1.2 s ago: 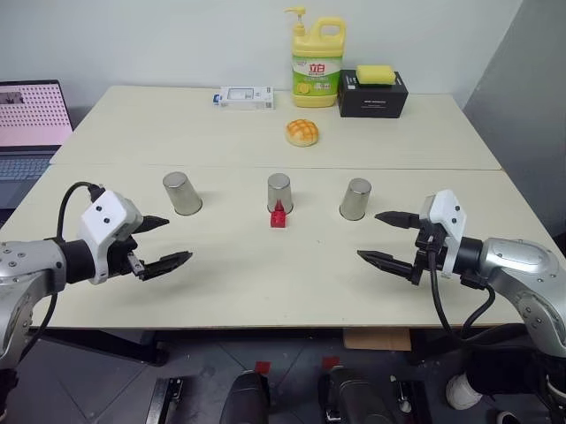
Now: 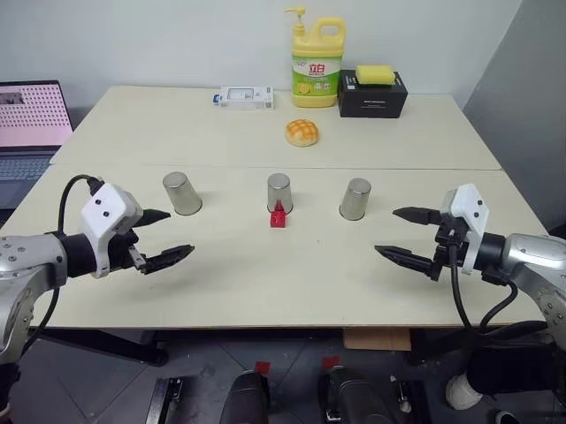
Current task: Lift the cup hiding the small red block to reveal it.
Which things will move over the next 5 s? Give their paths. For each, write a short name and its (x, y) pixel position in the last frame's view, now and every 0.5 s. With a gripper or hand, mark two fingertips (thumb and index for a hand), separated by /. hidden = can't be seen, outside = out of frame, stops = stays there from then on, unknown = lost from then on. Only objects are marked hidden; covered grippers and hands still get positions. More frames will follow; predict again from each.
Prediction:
steel cup: (279, 193) (279, 193) (279, 193) (279, 193) (279, 193) (279, 197) (323, 201) (354, 201) (354, 201) (360, 190) (377, 165)
steel cup: (356, 199) (356, 199) (356, 199) (356, 199) (356, 199) (352, 201) (298, 200) (264, 198) stops
small red block: (278, 219) (278, 219) (278, 219) (278, 219) (278, 219) hidden hidden hidden hidden hidden (349, 208)
left gripper: (171, 215)/(195, 247) (175, 215)/(198, 248) (177, 216)/(200, 249) (178, 216)/(201, 249) (178, 216)/(201, 249) (178, 216)/(202, 249) (180, 215)/(204, 248) (192, 214)/(213, 247) (210, 212)/(228, 247) (221, 212)/(238, 248) (222, 215)/(239, 251)
right gripper: (393, 212)/(374, 246) (390, 212)/(373, 247) (390, 213)/(372, 248) (389, 213)/(372, 249) (388, 213)/(372, 249) (389, 213)/(372, 250) (388, 214)/(371, 251) (380, 207)/(361, 238) (370, 195)/(347, 217) (371, 178)/(345, 195) (386, 154)/(361, 169)
hand on the left: outside outside outside outside outside (287, 204)/(264, 201) (337, 207)/(307, 205) outside outside outside outside
hand on the right: outside outside outside outside outside (413, 198)/(392, 219) (312, 195)/(282, 220) outside outside outside outside

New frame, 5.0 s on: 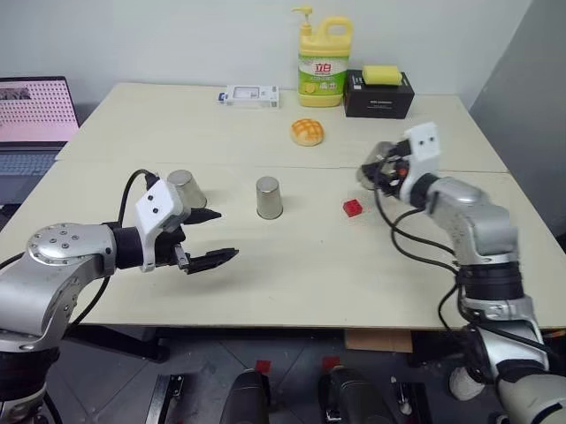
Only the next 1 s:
steel cup: (377, 165) (398, 202) (398, 204)
left gripper: (222, 215)/(239, 251) (229, 213)/(246, 250) (197, 214)/(218, 247)
right gripper: (386, 154)/(361, 169) (407, 187)/(383, 201) (406, 170)/(377, 193)

